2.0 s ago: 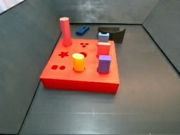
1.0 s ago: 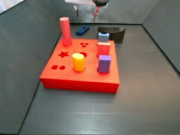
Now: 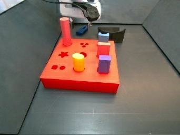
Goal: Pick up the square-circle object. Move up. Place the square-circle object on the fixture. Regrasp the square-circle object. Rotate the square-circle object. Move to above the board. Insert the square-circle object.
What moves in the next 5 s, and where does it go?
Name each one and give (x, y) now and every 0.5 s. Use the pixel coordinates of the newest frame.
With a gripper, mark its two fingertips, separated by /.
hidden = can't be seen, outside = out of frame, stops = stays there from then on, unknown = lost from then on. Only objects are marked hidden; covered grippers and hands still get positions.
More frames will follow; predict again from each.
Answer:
dark blue two-pronged square-circle peg: (83, 30) (83, 30) (82, 30) (81, 30) (80, 30) (80, 25) (80, 18) (80, 12) (82, 8) (85, 4) (88, 0)
gripper: (88, 31)/(74, 29) (87, 34)/(74, 32) (83, 34)/(75, 32) (81, 33)/(75, 32) (82, 33)/(76, 32) (82, 28)/(76, 28) (82, 22)/(76, 22) (82, 15)/(75, 14) (82, 6)/(74, 5) outside/(76, 0) (93, 1)/(85, 1)

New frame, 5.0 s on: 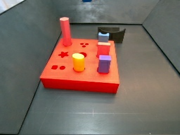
dark blue two-pronged square-circle peg: (88, 0) (95, 0) (101, 1) (107, 2) (109, 6) (110, 12) (111, 23) (111, 31) (111, 33) stops
gripper: (93, 1)/(85, 1) (100, 1)/(92, 2) (107, 3)/(98, 3) (113, 3)/(104, 4) (118, 3)/(109, 4) (118, 8)/(109, 9) (116, 23)/(109, 23) (116, 30)/(109, 30) (122, 29)/(105, 28) (125, 15)/(106, 15) (128, 5)/(108, 3)

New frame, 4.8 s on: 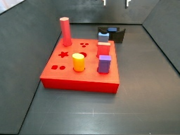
gripper: (126, 8)/(107, 7) (130, 1)/outside (129, 1)/outside (128, 1)/outside outside outside outside (122, 7)/(104, 7) (120, 20)/(103, 20) (119, 29)/(103, 30) (119, 30)/(103, 30)

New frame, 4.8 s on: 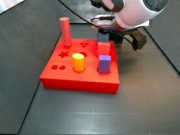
dark blue two-pronged square-circle peg: (111, 33) (107, 28) (100, 19) (91, 3) hidden hidden (84, 0) (79, 0) stops
gripper: (119, 30)/(103, 30) (113, 31)/(105, 31) (105, 19)/(98, 19) (95, 4)/(87, 5) outside outside outside outside outside outside outside

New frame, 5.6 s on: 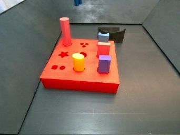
dark blue two-pronged square-circle peg: (78, 0) (78, 0) (78, 0) (78, 0) (77, 4) (78, 14) (79, 25) (79, 29) stops
gripper: outside outside outside outside (74, 2)/(83, 2) (75, 15)/(83, 15) (76, 25)/(83, 25) (76, 30)/(84, 30) (72, 30)/(88, 30) stops

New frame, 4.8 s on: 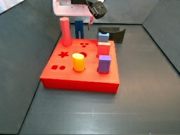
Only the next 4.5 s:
gripper: (72, 30)/(88, 30) (72, 26)/(89, 26) (70, 13)/(88, 13) (70, 15)/(87, 13) (71, 16)/(86, 12) (74, 17)/(84, 12) (76, 18)/(81, 11) (80, 18)/(78, 11) (83, 17)/(75, 11) (85, 17)/(73, 12)

